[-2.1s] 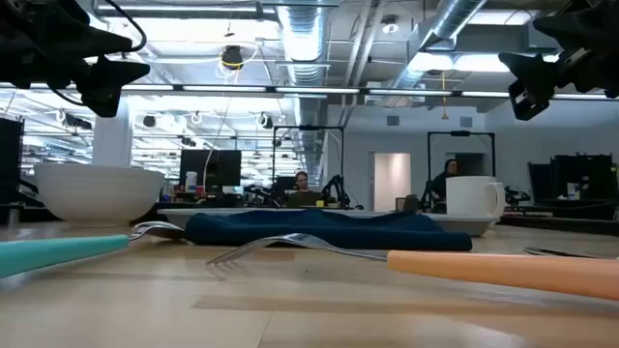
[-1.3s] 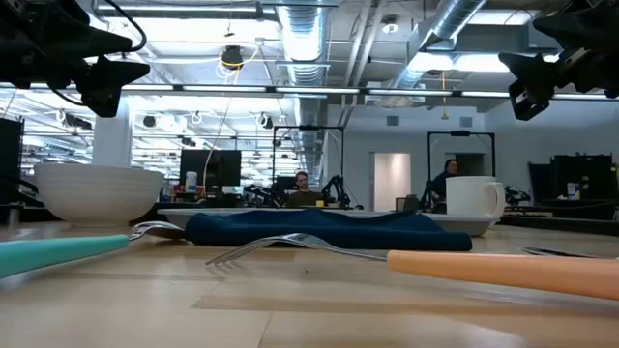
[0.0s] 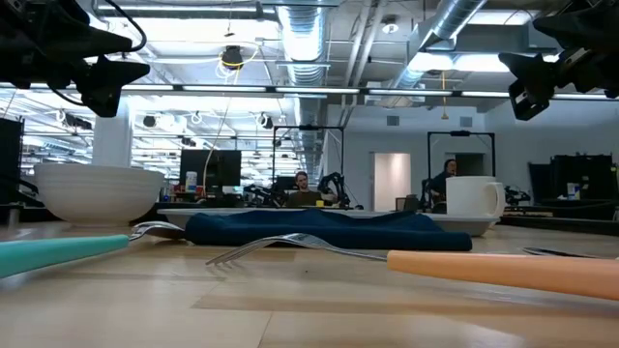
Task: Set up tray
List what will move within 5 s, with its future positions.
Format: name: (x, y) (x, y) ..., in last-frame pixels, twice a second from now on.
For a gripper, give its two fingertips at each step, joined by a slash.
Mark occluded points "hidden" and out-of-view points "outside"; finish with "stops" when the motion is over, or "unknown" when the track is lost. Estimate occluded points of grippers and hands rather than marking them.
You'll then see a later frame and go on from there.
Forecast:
robot's left gripper: (147, 69)/(131, 48) (147, 69)/(131, 48) (147, 69)/(131, 48) (147, 69)/(131, 48) (147, 69)/(131, 48) (147, 69)/(131, 48) (147, 69)/(131, 48) (147, 69)/(131, 48) (147, 69)/(131, 48) (147, 67)/(131, 51) (156, 76)/(148, 69)

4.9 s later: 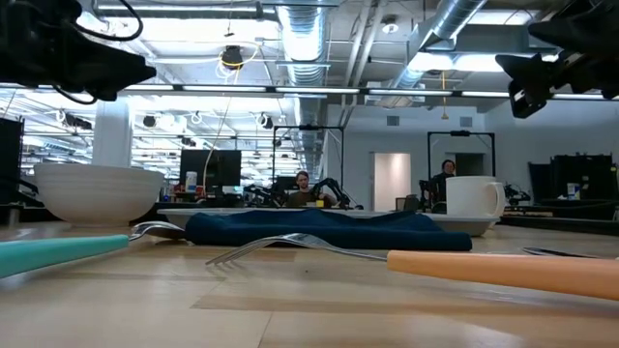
robot's left gripper: (155, 73)/(145, 66) (155, 74)/(146, 67) (155, 77)/(146, 63) (155, 77)/(146, 63) (155, 63)/(146, 46) (155, 63)/(146, 46) (155, 64)/(146, 46) (155, 64)/(146, 46) (155, 63)/(146, 46) (155, 69)/(146, 56) (151, 69)/(137, 54)
robot's right gripper: (529, 35)/(498, 62) (532, 8)/(501, 25) outside outside (472, 38)/(476, 55) (467, 86)/(477, 90) (468, 137)/(478, 139) (491, 168)/(502, 171) (489, 162)/(499, 167) (502, 179)/(520, 182) (502, 180)/(519, 182)

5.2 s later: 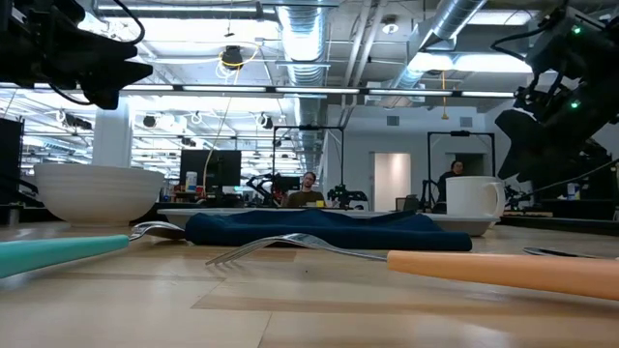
white mug: (474, 201) (474, 201) (474, 201) (474, 201) (474, 201) (472, 201) (442, 169) (403, 122) (384, 97) (366, 95) (353, 97)
robot's left gripper: (151, 69)/(137, 54) (151, 69)/(137, 54) (151, 69)/(137, 54) (151, 69)/(137, 54) (151, 69)/(137, 54) (151, 69)/(137, 54) (151, 56)/(137, 38) (156, 62)/(148, 46) (171, 53)/(164, 36) (242, 40)/(244, 35) (286, 34)/(292, 32)
robot's right gripper: (501, 180)/(519, 182) (499, 182)/(516, 183) (492, 186)/(510, 186) (489, 199)/(507, 197) (489, 208)/(502, 207) (492, 207)/(496, 207) (457, 172)/(459, 172) (420, 121)/(422, 121) (406, 94)/(408, 95) (388, 102)/(389, 104) (386, 97)/(386, 99)

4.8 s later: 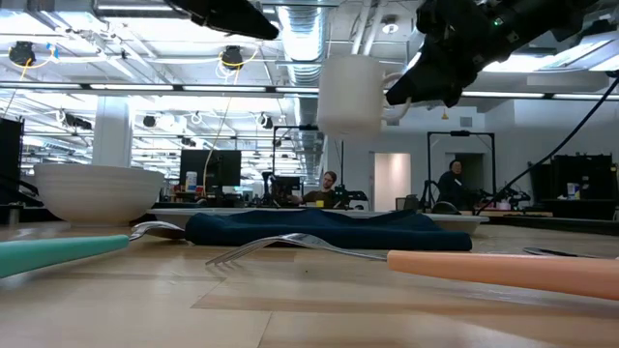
white mug: (354, 97) (352, 97) (351, 98) (350, 98) (351, 101) (355, 106) (357, 102) (358, 97) (363, 92) (382, 90) (396, 88)
robot's left gripper: (275, 36)/(278, 35) (308, 47)/(317, 34) (318, 83)/(329, 72) (321, 86)/(331, 74) (318, 89)/(328, 77) (314, 93)/(324, 80) (307, 105)/(317, 93) (317, 102)/(327, 87) (303, 111)/(313, 99) (311, 104)/(321, 88) (323, 95)/(333, 79)
robot's right gripper: (387, 99)/(388, 102) (383, 92)/(383, 95) (383, 91)/(383, 94) (381, 88)/(381, 90) (379, 84)/(379, 86) (378, 82)/(379, 84) (377, 67)/(377, 70) (377, 63)/(377, 65) (379, 68)/(379, 70) stops

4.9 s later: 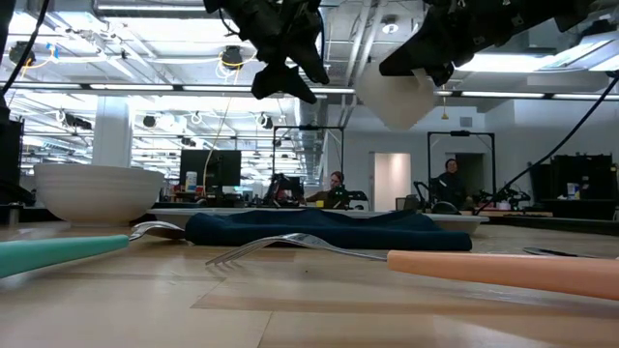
white mug: (396, 89) (398, 84) (398, 78) (396, 76) (388, 81) (365, 83) (335, 82) (280, 122) (249, 166) (241, 184) (238, 186)
robot's left gripper: (317, 100)/(326, 84) (334, 86)/(343, 70) (342, 77)/(350, 60) (362, 91)/(370, 73) (374, 97)/(382, 80) (373, 97)/(373, 96) (334, 101)/(334, 101) (252, 121)/(252, 121) (231, 176)/(231, 176) (230, 182)/(230, 182) (229, 182)/(229, 182)
robot's right gripper: (380, 70)/(380, 72) (380, 70)/(380, 70) (381, 62)/(380, 62) (380, 58)/(380, 58) (382, 61)/(382, 62) (382, 58)/(381, 61) (387, 66)/(384, 75) (382, 75)/(383, 82) (375, 89)/(379, 94) stops

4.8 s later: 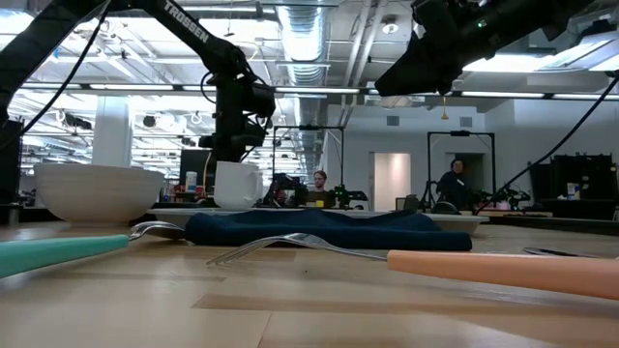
robot's left gripper: (229, 182)/(229, 182) (231, 181)/(231, 182) (236, 182)/(237, 182) (229, 181)/(231, 182) (222, 179)/(225, 180) (223, 180)/(226, 181) (222, 180)/(224, 181) (218, 179)/(220, 180) (231, 150)/(233, 151) (233, 83)/(236, 82) (193, 77)/(195, 76)
robot's right gripper: (375, 89)/(379, 94) (376, 91)/(380, 97) (376, 91)/(380, 97) (376, 91)/(380, 96) (376, 91)/(379, 96) (376, 90)/(379, 96) (376, 90)/(379, 96) (376, 90)/(379, 96) (377, 92)/(380, 98) (379, 96)/(382, 101) (368, 108)/(372, 112)

